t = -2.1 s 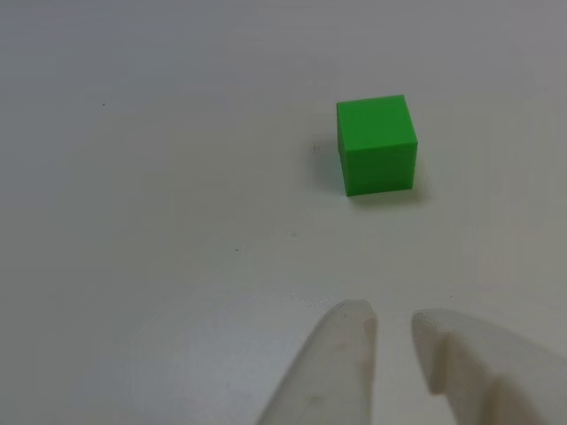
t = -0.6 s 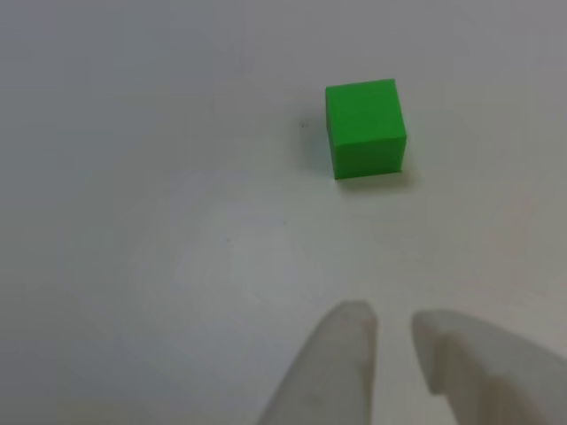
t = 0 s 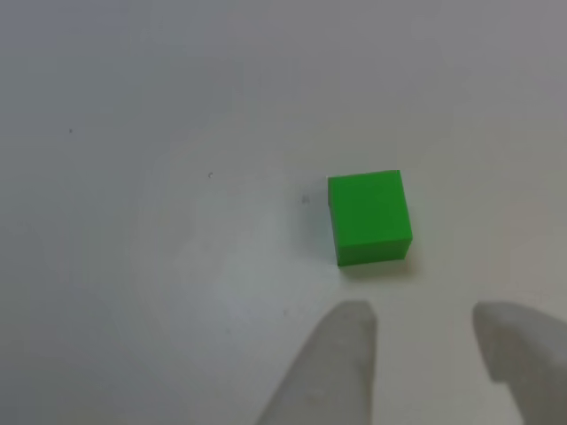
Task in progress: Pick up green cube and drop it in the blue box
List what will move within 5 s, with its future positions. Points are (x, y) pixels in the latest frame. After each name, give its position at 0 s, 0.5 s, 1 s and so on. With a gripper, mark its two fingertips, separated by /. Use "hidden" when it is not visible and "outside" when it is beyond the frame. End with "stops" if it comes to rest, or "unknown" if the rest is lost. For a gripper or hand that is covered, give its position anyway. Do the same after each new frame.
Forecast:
green cube: (369, 218) (383, 259) (504, 267) (565, 307) (565, 333) (518, 328) (528, 363) (533, 372) (533, 372) (478, 372) (478, 372)
white robot gripper: (360, 305)/(483, 306) (360, 305)/(565, 314) (360, 305)/(565, 328) (360, 305)/(565, 330) (360, 305)/(565, 330) (360, 305)/(565, 330) (360, 305)/(565, 330) (360, 305)/(565, 326) (360, 305)/(565, 314) (359, 305)/(558, 307) (358, 305)/(555, 307)

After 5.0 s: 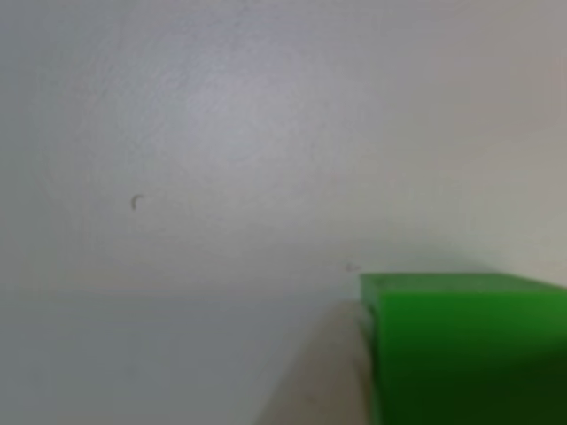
green cube: (478, 372) (478, 372) (478, 372) (478, 372) (478, 372) (478, 372) (478, 372) (466, 360) (401, 301) (370, 287) (348, 284)
white robot gripper: (358, 305)/(555, 307) (358, 305)/(555, 307) (358, 305)/(555, 307) (358, 305)/(555, 307) (358, 305)/(555, 307) (358, 305)/(555, 307) (358, 305)/(555, 307) (358, 305)/(556, 308) (359, 305)/(565, 313) stops

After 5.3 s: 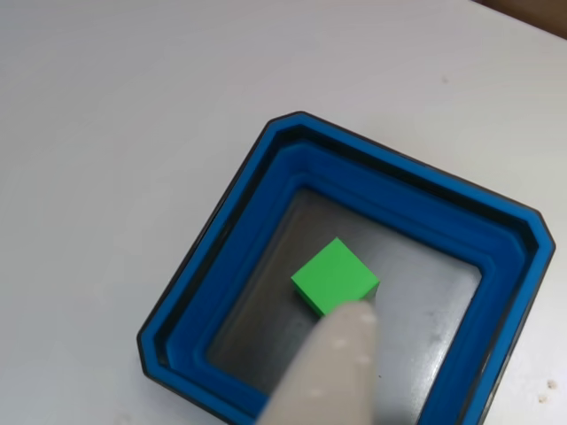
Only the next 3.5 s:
green cube: (335, 282) (332, 229) (330, 143) (346, 75) (454, 83) hidden hidden hidden
white robot gripper: (360, 305)/(565, 313) (360, 305)/(503, 307) (360, 305)/(450, 312) (360, 305)/(428, 313) stops

